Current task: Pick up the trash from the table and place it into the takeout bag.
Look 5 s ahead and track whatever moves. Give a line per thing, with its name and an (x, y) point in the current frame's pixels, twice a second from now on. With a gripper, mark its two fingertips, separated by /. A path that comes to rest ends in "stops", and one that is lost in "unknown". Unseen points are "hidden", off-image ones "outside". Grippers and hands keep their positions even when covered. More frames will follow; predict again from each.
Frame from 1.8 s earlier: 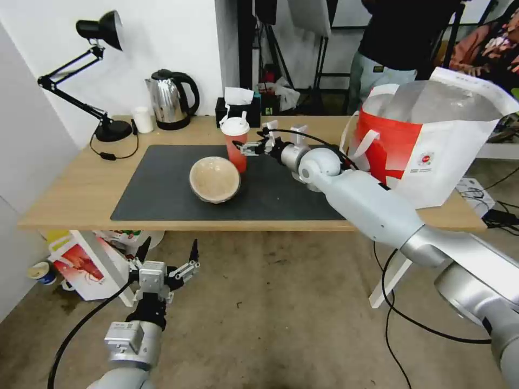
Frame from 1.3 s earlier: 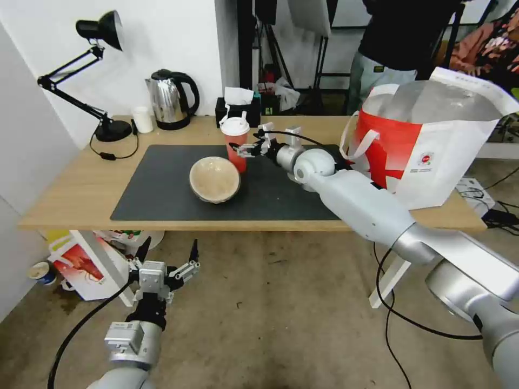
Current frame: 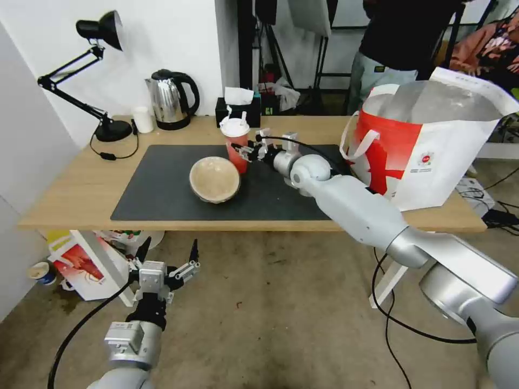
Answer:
red cup with white lid: (237, 146) (241, 121) (255, 77) (309, 32) (358, 43) (396, 51) (418, 57) (426, 74) (425, 91) (428, 98) (420, 103)
robot's right gripper: (242, 142)/(233, 145) (243, 119)/(241, 120) (253, 84)/(251, 85) (311, 24)/(308, 25) (362, 40)/(360, 41) (400, 51)/(398, 52) (423, 56)/(420, 56) (432, 71)/(429, 72) (427, 90)/(424, 90) (431, 96)/(428, 96) (432, 92)/(417, 93)

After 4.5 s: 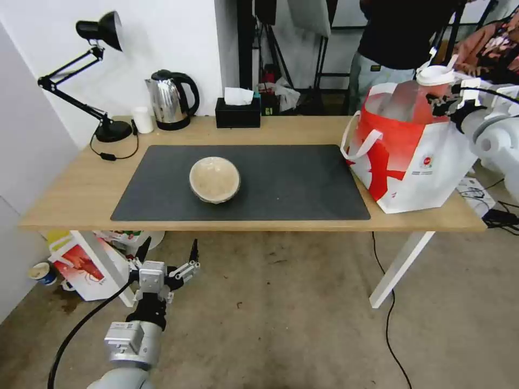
red cup with white lid: (428, 98) (420, 103) (401, 137) stops
robot's right gripper: (431, 96)/(428, 96) (432, 92)/(417, 93) (445, 92)/(410, 97) (456, 90)/(416, 97) (466, 30)/(424, 32) outside (398, 77)/(351, 82) (380, 150)/(330, 160) (375, 201)/(326, 208) (377, 219)/(329, 225) (368, 236)/(323, 241)

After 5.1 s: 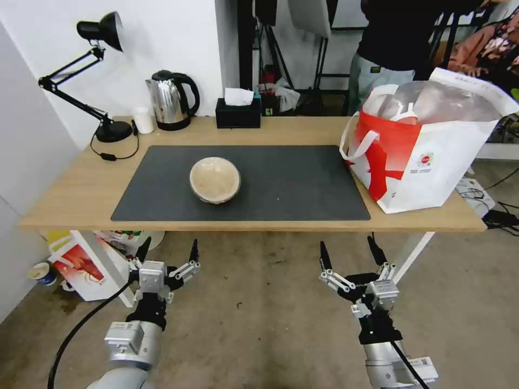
robot's left gripper: (152, 239)/(195, 241) (152, 239)/(195, 241) (152, 239)/(195, 241) (152, 239)/(195, 241) (152, 239)/(195, 241) (152, 239)/(195, 241) (152, 239)/(195, 241) (132, 252)/(177, 242) (138, 265)/(178, 247) (154, 261)/(188, 241) (161, 243)/(188, 224)

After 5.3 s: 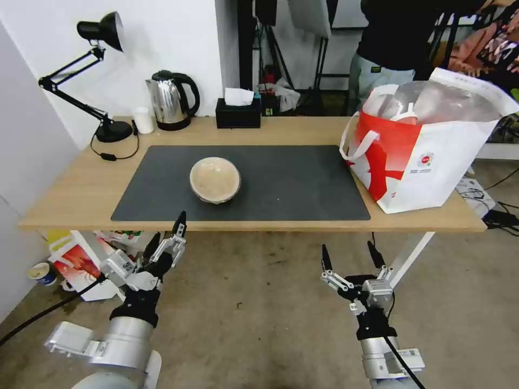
robot's left gripper: (162, 234)/(185, 214) (165, 224)/(182, 203) (168, 208)/(181, 185) (169, 205)/(181, 179) (170, 193)/(178, 164) (170, 194)/(180, 166) (158, 195)/(172, 168) (167, 192)/(181, 166) (183, 189)/(197, 164) (187, 191)/(202, 168) (185, 194)/(202, 171)

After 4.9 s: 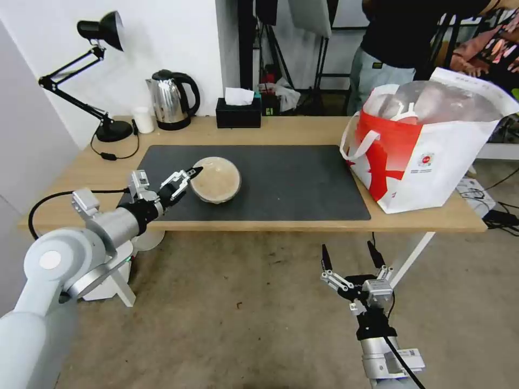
robot's left gripper: (186, 193)/(202, 170) (182, 196)/(198, 173) (175, 195)/(192, 173) (172, 196)/(189, 174) (174, 197)/(191, 174) (174, 197)/(193, 175) (180, 195)/(198, 173) (188, 193)/(206, 171) (194, 193)/(212, 172) (198, 195)/(216, 174) (202, 195)/(220, 176)

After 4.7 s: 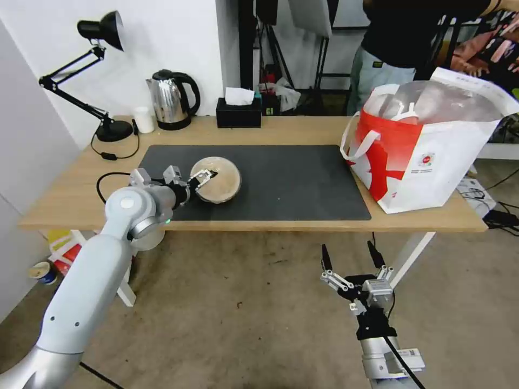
beige bowl: (215, 180) (217, 179) (220, 178) (223, 177) (219, 179) (209, 167) (224, 136) (246, 101) (270, 69) (308, 48) (337, 38)
robot's left gripper: (199, 195)/(217, 175) (205, 195)/(223, 175) (210, 195)/(227, 178) (215, 192)/(221, 186) (214, 188)/(214, 187) (205, 179)/(206, 179) (194, 149)/(194, 149) (204, 126)/(204, 126) (225, 104)/(225, 103) (281, 69)/(282, 69) (329, 50)/(330, 49)

